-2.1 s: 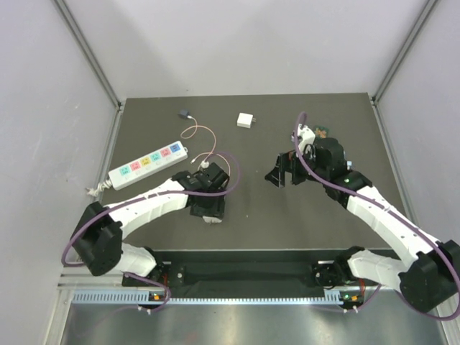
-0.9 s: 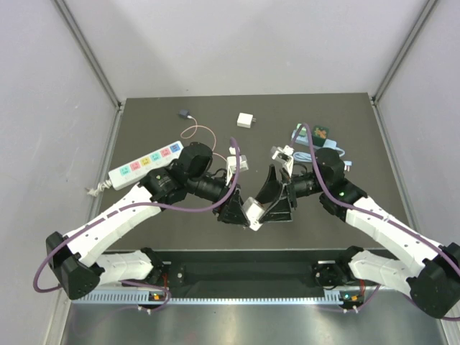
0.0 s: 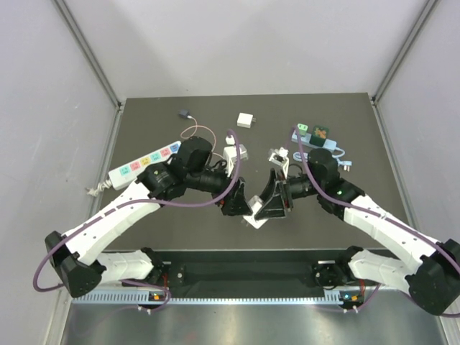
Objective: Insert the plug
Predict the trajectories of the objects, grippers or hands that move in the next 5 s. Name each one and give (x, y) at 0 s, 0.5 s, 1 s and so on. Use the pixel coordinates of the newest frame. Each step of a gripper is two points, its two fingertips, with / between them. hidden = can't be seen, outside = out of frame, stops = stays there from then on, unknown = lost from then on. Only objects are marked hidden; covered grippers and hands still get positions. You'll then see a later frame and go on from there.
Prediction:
white cube plug adapter: (256, 212) (264, 191) (265, 184) (265, 185) (266, 185) (266, 187) (261, 188) (253, 188) stops
white power strip with coloured sockets: (148, 165) (148, 165) (148, 165) (148, 165) (148, 165) (151, 173) (152, 178) stops
robot's left gripper: (242, 194)/(252, 211) (197, 152)/(219, 162) (151, 145)/(169, 149) (121, 143)/(127, 142) (121, 161)/(124, 161) (133, 169)/(136, 169) (140, 155)/(151, 150) (126, 175)/(138, 155) (141, 182)/(149, 162) (144, 182)/(152, 163) (151, 191)/(156, 171)
robot's right gripper: (254, 214)/(253, 206) (262, 190)/(267, 184) (262, 185)/(267, 179) (263, 186)/(268, 180) (263, 185)/(268, 180) (264, 187)/(270, 182) (259, 189)/(267, 185) (249, 190)/(258, 185) stops

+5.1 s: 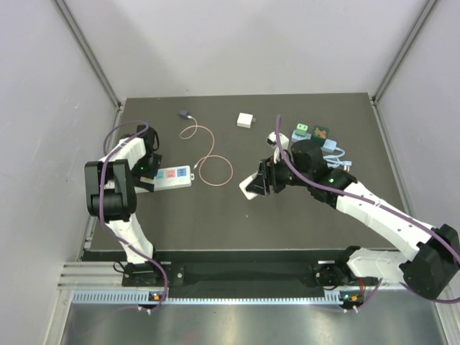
white cube plug adapter: (252, 186) (255, 186) (256, 185) (256, 183) (241, 187) (222, 192) (208, 197) (204, 200) stops
white power strip with coloured sockets: (152, 180) (162, 179) (177, 190) (192, 195) stops
robot's left gripper: (151, 191)/(156, 172) (157, 186)/(170, 171) (168, 196)/(189, 187) (184, 199)/(205, 197) (185, 167)/(208, 160) (154, 185)/(165, 165) (158, 186)/(168, 167) (154, 190)/(163, 170) (153, 191)/(162, 171) stops
robot's right gripper: (248, 187)/(257, 181) (251, 187)/(261, 181) (252, 186)/(263, 180) (253, 184)/(264, 178) (234, 177)/(243, 166) (208, 197)/(206, 180) (206, 209)/(200, 195) (202, 214)/(196, 201) stops

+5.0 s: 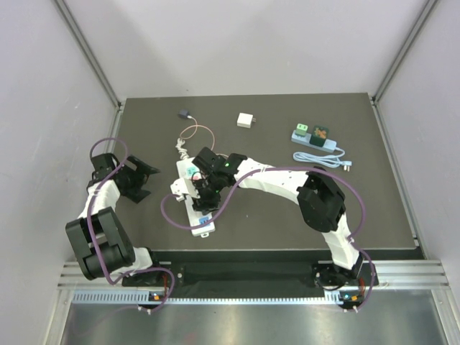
white cube plug adapter: (202, 200) (202, 201) (202, 201) (200, 204) (197, 206) (195, 208) (198, 206) (201, 203) stops
robot's left gripper: (150, 191)/(159, 171) (149, 190)/(157, 170) (147, 188)/(154, 167) (136, 173)/(139, 150) (134, 171)/(138, 149) (135, 169)/(140, 147) (140, 165)/(145, 147) (184, 173)/(184, 173) (188, 180)/(188, 180) (191, 184)/(191, 184) (199, 186)/(199, 186)
robot's right gripper: (203, 213)/(198, 199) (203, 214)/(198, 201) (202, 215)/(198, 201) (199, 218)/(194, 204) (198, 218)/(195, 204) (196, 219)/(193, 205) (198, 214)/(196, 200) (203, 213)/(200, 196) (212, 214)/(210, 192) (224, 213)/(223, 188) (238, 176)/(255, 158)

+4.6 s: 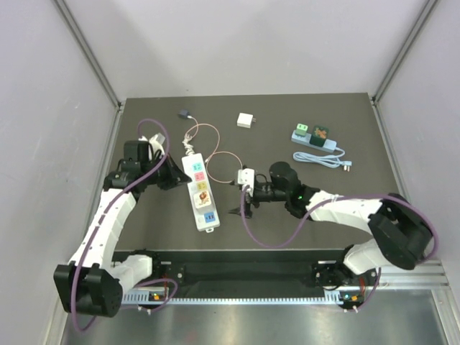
dark blue charger plug: (184, 114) (184, 114) (184, 114) (184, 114) (184, 114) (184, 114) (184, 114) (184, 114) (206, 122) (217, 128) (221, 130)
robot's left gripper: (191, 180)/(191, 180) (200, 188)/(200, 188) (207, 199)/(207, 199) (194, 169)/(209, 166) (167, 139)/(185, 129) (172, 115)/(180, 109) (171, 121)/(181, 111) (180, 114)/(186, 110) (203, 120)/(208, 117) (228, 95)/(228, 95) (216, 118)/(227, 117)
robot's right gripper: (228, 210)/(230, 184) (242, 171)/(260, 155) (249, 166)/(270, 154) (248, 164)/(270, 155) (244, 163)/(266, 156) (239, 175)/(257, 166) (236, 181)/(253, 171) (236, 183)/(253, 174) (241, 182)/(260, 172) (258, 168)/(281, 161) (260, 170)/(283, 164)

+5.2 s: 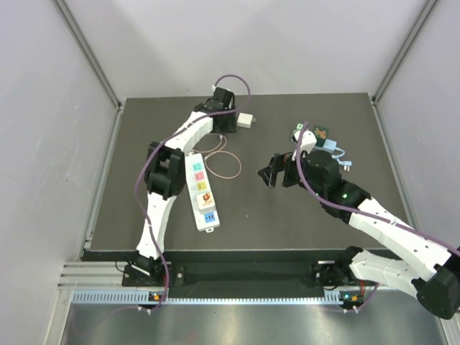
dark blue charger plug: (221, 130) (221, 130) (221, 130) (227, 132) (240, 123) (247, 108) (243, 112) (238, 114) (236, 116) (232, 118) (229, 122)
thin pink cable: (216, 152) (216, 155) (218, 154) (221, 159) (227, 167) (236, 173) (238, 179) (239, 183) (238, 184) stops
robot's left gripper: (219, 132)/(231, 131) (214, 130)/(226, 129) (215, 130)/(225, 130) (217, 130)/(223, 129) (245, 117)/(248, 113) (250, 114)/(249, 110) (244, 116)/(242, 111) (237, 116)/(235, 112) (236, 119)/(234, 114) (231, 124)/(229, 119) (230, 125)/(227, 119)
robot's right gripper: (260, 170)/(282, 164) (260, 172)/(283, 165) (260, 170)/(282, 163) (259, 173)/(281, 166) (264, 164)/(283, 161) (260, 150)/(276, 141) (244, 148)/(268, 134) (240, 141)/(265, 127) (229, 131)/(255, 116) (217, 132)/(239, 117) (225, 125)/(232, 121)

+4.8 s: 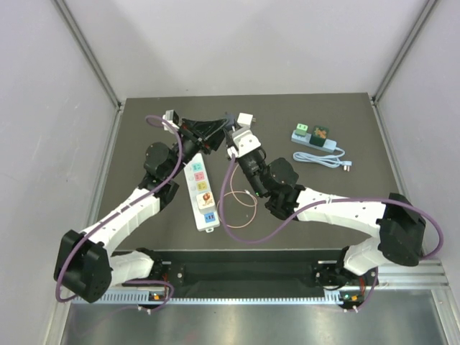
white power strip with coloured sockets: (201, 192) (201, 192) (201, 192) (201, 192) (201, 192) (204, 191) (217, 190) stops
dark blue charger plug: (229, 120) (228, 124) (233, 134) (232, 139) hidden hidden hidden (233, 162) (233, 161) (233, 162) (231, 165)
thin pink cable: (238, 187) (238, 188) (238, 192) (239, 195) (239, 200) stops
robot's left gripper: (230, 124)/(228, 119) (229, 130)/(225, 120) (227, 141)/(226, 129) (190, 134)/(195, 122) (175, 159)/(180, 155) (182, 170)/(183, 169) (213, 164)/(214, 163) (189, 164)/(201, 153) (164, 183)/(177, 169) (162, 182)/(173, 168) (161, 182)/(173, 168)
robot's right gripper: (226, 124)/(232, 121) (224, 127)/(230, 123) (231, 132)/(237, 127) (232, 139)/(238, 135) (221, 161)/(226, 157) (217, 169)/(220, 163) (225, 164)/(226, 159) (232, 166)/(234, 162) (232, 165)/(233, 160) (232, 169)/(233, 164) (229, 166)/(231, 162)

